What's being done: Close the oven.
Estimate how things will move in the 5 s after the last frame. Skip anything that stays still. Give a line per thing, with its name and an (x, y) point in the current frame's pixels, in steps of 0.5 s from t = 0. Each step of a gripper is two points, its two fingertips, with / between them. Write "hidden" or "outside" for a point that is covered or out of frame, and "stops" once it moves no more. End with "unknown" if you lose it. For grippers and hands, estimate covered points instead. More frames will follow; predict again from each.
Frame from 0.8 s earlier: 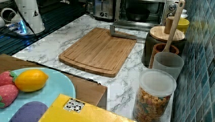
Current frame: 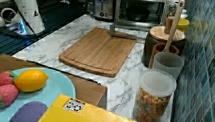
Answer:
robot gripper: outside outside (121, 21)/(124, 21) (120, 32)/(123, 32) (122, 36)/(124, 36) (124, 37)/(127, 38) (125, 38)/(127, 38) (125, 38)/(128, 39) (126, 36)/(129, 37) (127, 34)/(129, 35) (131, 23)/(134, 24)

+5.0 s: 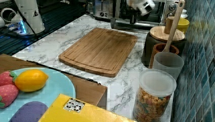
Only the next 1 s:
toaster oven door: (136, 24) (137, 22) (139, 19)
robot gripper: (131, 23)/(134, 24) (133, 21)/(136, 21) (136, 14)/(138, 14)

